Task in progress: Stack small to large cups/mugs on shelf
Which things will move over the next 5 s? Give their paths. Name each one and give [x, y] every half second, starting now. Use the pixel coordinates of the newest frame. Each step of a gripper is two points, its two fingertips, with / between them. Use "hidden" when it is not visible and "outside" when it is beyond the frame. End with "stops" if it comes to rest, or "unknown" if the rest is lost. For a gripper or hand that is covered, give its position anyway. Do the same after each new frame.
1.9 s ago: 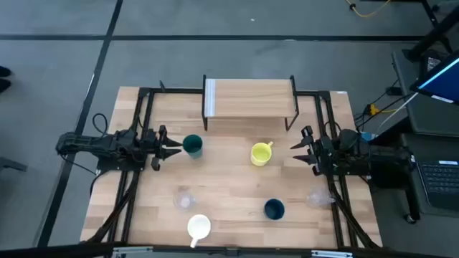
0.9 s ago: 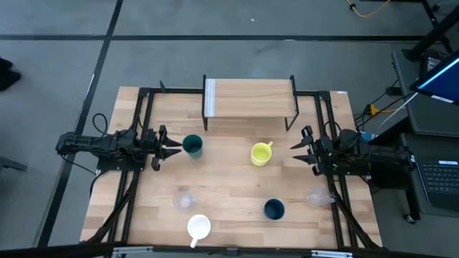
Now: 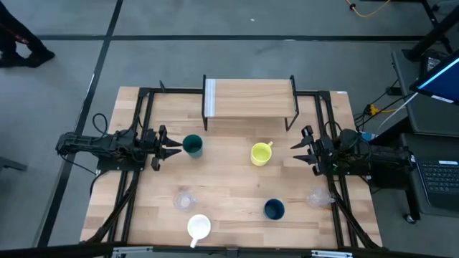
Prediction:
robot's left gripper: [182, 146]/[182, 151] [182, 146]/[182, 151] [182, 143]/[182, 148] [179, 136]/[178, 143] [176, 126]/[177, 135] [179, 122]/[181, 130] [195, 123]/[198, 132] [202, 130]/[205, 140] stops
robot's right gripper: [294, 156]/[291, 148] [298, 154]/[295, 146] [298, 151]/[294, 140] [299, 150]/[295, 139] [304, 148]/[299, 136] [299, 132]/[299, 122] [296, 145]/[296, 135] [319, 168]/[322, 160] [325, 185]/[328, 175] [322, 189]/[327, 180] [319, 192]/[324, 182]

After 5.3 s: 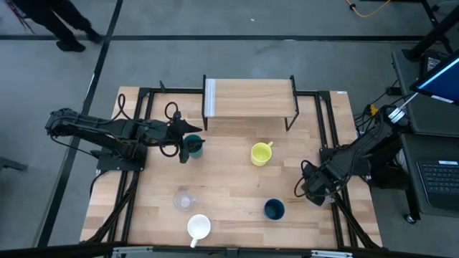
clear plastic cup: [318, 197] [306, 188] [295, 180] [282, 165] [262, 127] [252, 103] [255, 101] stops
robot's right gripper: [319, 191]/[324, 183] [322, 192]/[323, 192] [313, 186]/[313, 186] [282, 158]/[282, 158] [260, 108]/[260, 108] [256, 94]/[256, 94] [257, 93]/[258, 91] [256, 94]/[258, 89] [263, 89]/[266, 80] [278, 96]/[283, 88] [270, 112]/[274, 104]

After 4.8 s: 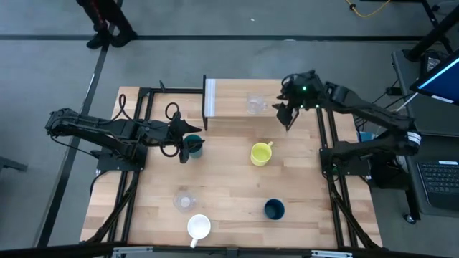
clear plastic cup: [256, 104] [256, 104] [256, 104] [256, 104] [252, 98] [245, 89] [230, 82] [217, 84] stops
robot's right gripper: [272, 107]/[276, 99] [267, 112]/[271, 104] [264, 110]/[268, 102] [263, 107]/[266, 102] [263, 103]/[264, 102] [256, 93]/[257, 92] [235, 84]/[235, 83] [226, 84]/[226, 83] [225, 86]/[225, 85] [224, 88]/[225, 84] [225, 89]/[227, 80]

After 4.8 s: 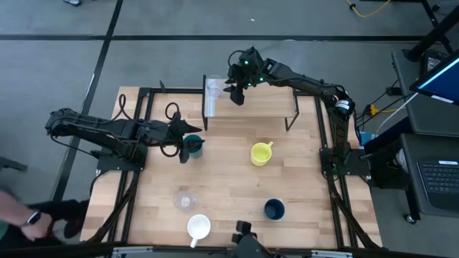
robot's left gripper: [202, 131]/[204, 140] [202, 131]/[204, 140] [202, 131]/[204, 140] [202, 131]/[204, 140] [201, 149]/[202, 159] [194, 173]/[194, 183] [179, 182]/[183, 190] [175, 192]/[180, 200] [175, 187]/[181, 195] stops
robot's right gripper: [224, 90]/[225, 83] [231, 90]/[233, 81] [244, 95]/[246, 86] [266, 108]/[268, 98] [273, 129]/[274, 118] [262, 145]/[261, 135] [259, 149]/[257, 139] stops

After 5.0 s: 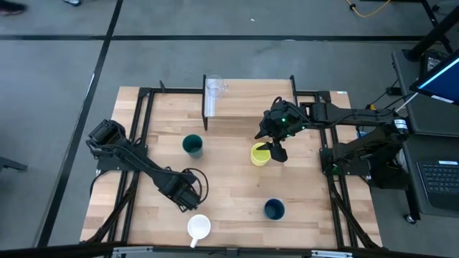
clear plastic cup: hidden [183, 197] [183, 195] [187, 187] [198, 162] [210, 128] [218, 108] [218, 108] [217, 108] stops
robot's left gripper: [175, 186]/[180, 194] [178, 185]/[181, 190] [179, 188]/[179, 188] [182, 182]/[182, 182] [200, 145]/[200, 145] [208, 109]/[208, 109] [213, 100]/[213, 100] [213, 101]/[213, 101] [213, 99]/[213, 99] [211, 97]/[211, 97] [209, 101]/[209, 101]
robot's right gripper: [257, 149]/[255, 139] [257, 149]/[255, 139] [256, 146]/[255, 135] [258, 146]/[257, 136] [263, 148]/[262, 138] [274, 146]/[273, 136] [285, 144]/[284, 133] stops

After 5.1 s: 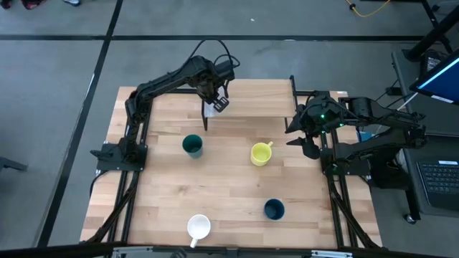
robot's left gripper: [209, 101]/[209, 101] [207, 99]/[209, 100] [212, 88]/[214, 91] [209, 101]/[211, 104] [209, 126]/[210, 130] [206, 144]/[206, 148] [190, 133]/[191, 137] [191, 138]/[192, 142] [193, 130]/[196, 138] [191, 129]/[195, 137] [183, 136]/[187, 143]
robot's right gripper: [287, 144]/[285, 134] [287, 144]/[285, 134] [287, 144]/[285, 134] [287, 144]/[286, 134] [285, 140]/[287, 131] [284, 144]/[288, 136] [285, 149]/[288, 140] [285, 154]/[287, 144] [285, 152]/[287, 142] [272, 154]/[275, 141] [267, 147]/[269, 134]

